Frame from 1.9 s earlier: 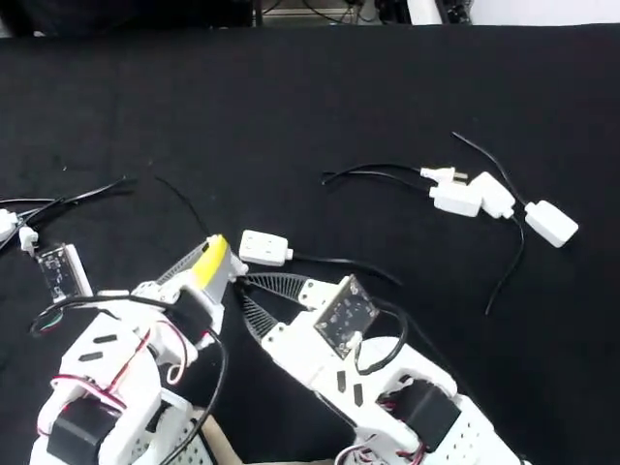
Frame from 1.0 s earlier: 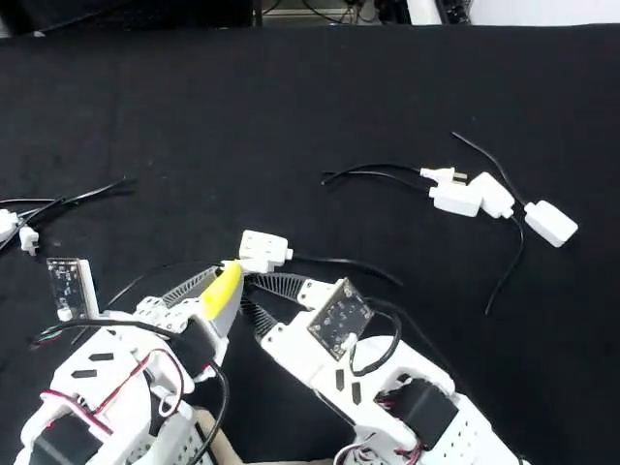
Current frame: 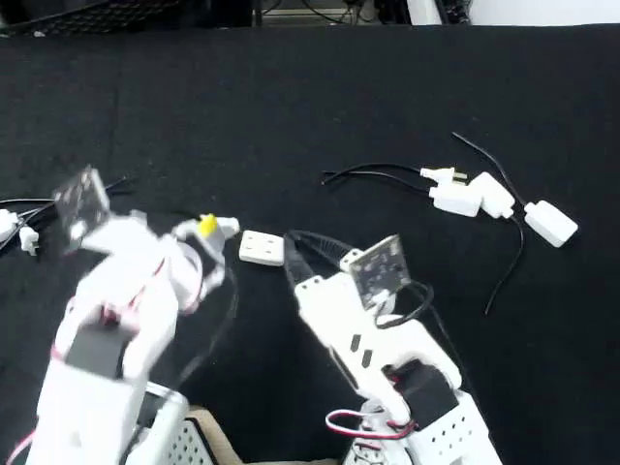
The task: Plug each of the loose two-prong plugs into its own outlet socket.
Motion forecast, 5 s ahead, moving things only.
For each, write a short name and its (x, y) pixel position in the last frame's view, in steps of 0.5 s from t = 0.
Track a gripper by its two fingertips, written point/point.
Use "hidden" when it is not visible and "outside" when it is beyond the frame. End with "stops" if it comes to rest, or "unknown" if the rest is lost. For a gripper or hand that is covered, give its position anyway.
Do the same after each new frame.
white two-prong plug with black cord: (218, 228) (217, 227) (219, 225) (275, 216) (298, 242) (293, 242) (269, 232) (272, 248) (268, 249) (262, 247) (255, 239)
left gripper: (210, 216)/(200, 224) (209, 214)/(199, 221) (208, 213)/(200, 219) (263, 205)/(250, 213) (285, 240)/(271, 245) (276, 241)/(262, 247) (256, 228)/(242, 234) (265, 245)/(252, 249) (263, 246)/(249, 250) (257, 244)/(243, 248) (248, 241)/(233, 245)
right gripper: (286, 235)/(292, 232) (294, 226)/(300, 223) (299, 217)/(305, 214) (299, 217)/(305, 214) (299, 217)/(305, 215) (298, 219)/(304, 217) (298, 217)/(304, 215) (297, 219)/(303, 217) (289, 226)/(296, 223) (281, 235)/(287, 230) (277, 239)/(282, 235)

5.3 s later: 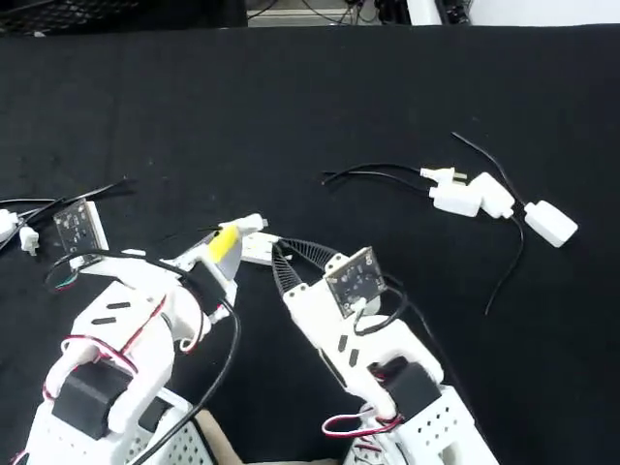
white two-prong plug with black cord: (244, 225) (252, 232) (263, 252) (264, 251) (248, 261) (238, 267) hidden hidden hidden hidden hidden
left gripper: (233, 227)/(219, 232) (242, 232)/(228, 237) (260, 259)/(244, 263) (260, 256)/(244, 260) (243, 267)/(228, 266) (228, 269)/(214, 264) (211, 268)/(201, 258) (176, 263)/(167, 254) (127, 271)/(114, 268) (103, 296)/(89, 296) (101, 301)/(87, 302)
right gripper: (273, 244)/(279, 239) (275, 245)/(281, 240) (281, 240)/(287, 236) (283, 238)/(289, 234) (294, 223)/(300, 219) (300, 214)/(307, 210) (300, 214)/(307, 210) (300, 214)/(307, 210) (297, 214)/(320, 203) (279, 230)/(310, 199) (272, 249)/(291, 210)

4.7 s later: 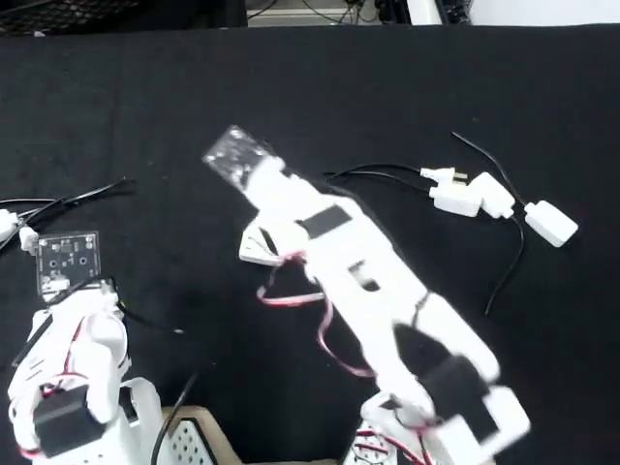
white outlet socket with black cord: (264, 248) (264, 248) (263, 248) (258, 266) (258, 284) (261, 297) (263, 302) (263, 302) (263, 302) hidden hidden
left gripper: (99, 303)/(84, 304) (103, 300)/(88, 300) (105, 298)/(90, 298) (106, 298)/(91, 298) (108, 299)/(93, 299) (109, 299)/(94, 299) (109, 299)/(95, 299) (123, 299)/(109, 298) (173, 306)/(159, 301) (216, 312)/(205, 303) (243, 314)/(234, 303)
right gripper: (268, 239)/(297, 200) (274, 256)/(286, 217) (273, 258)/(275, 226) (272, 270)/(260, 248) (273, 283)/(254, 265) (276, 292)/(257, 275) (271, 276)/(252, 260) (286, 241)/(273, 224) (321, 225)/(320, 209) (337, 224)/(342, 209) (338, 224)/(344, 209)

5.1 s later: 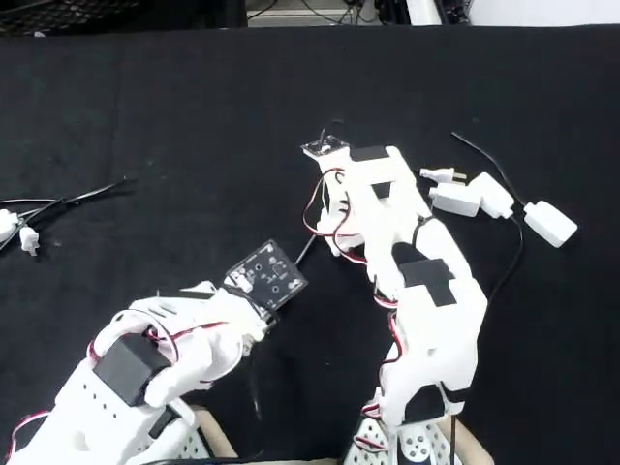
left gripper: (249, 315)/(240, 303) (247, 310)/(238, 299) (250, 315)/(241, 303) (250, 317)/(241, 305) (250, 318)/(241, 306) (247, 323)/(236, 307) (244, 328)/(223, 296) (230, 314)/(205, 282) (186, 290)/(155, 267) (129, 278)/(92, 270) (94, 314)/(64, 315)

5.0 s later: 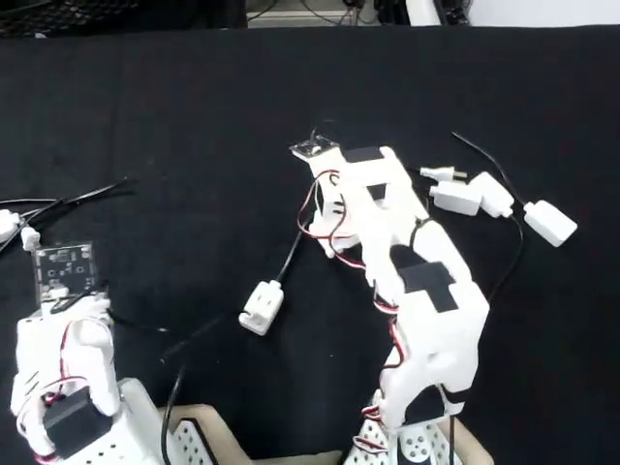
left gripper: (94, 314)/(64, 315) (29, 326)/(9, 341) (0, 366)/(0, 382) (6, 366)/(4, 380) (29, 355)/(19, 366) (32, 353)/(22, 364) (45, 346)/(34, 356) stops
right gripper: (332, 227)/(339, 212) (328, 231)/(338, 214) (319, 237)/(335, 214) (279, 311)/(280, 272) (259, 323)/(257, 286) (245, 318)/(256, 288) (240, 317)/(255, 286) (240, 321)/(256, 291) (238, 319)/(254, 290) (233, 311)/(251, 287) (234, 310)/(252, 286)

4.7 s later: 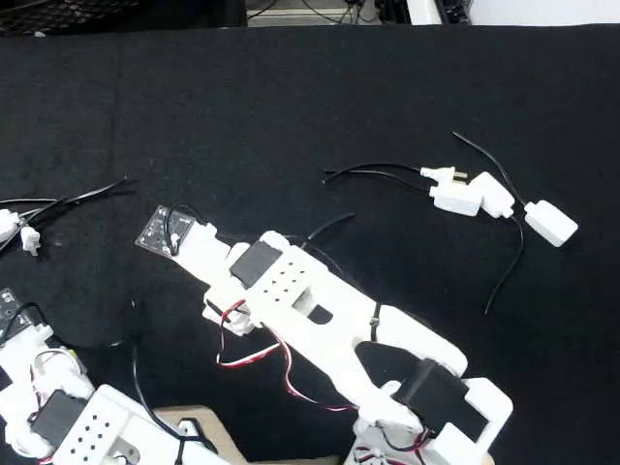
right gripper: (232, 310)/(251, 287) (235, 309)/(253, 286) (235, 313)/(251, 289) (231, 331)/(237, 301) (246, 330)/(237, 301) (261, 323)/(242, 298) (263, 314)/(242, 292) (251, 293)/(235, 271) (244, 256)/(235, 230) (232, 217)/(229, 187) (222, 178)/(222, 149)

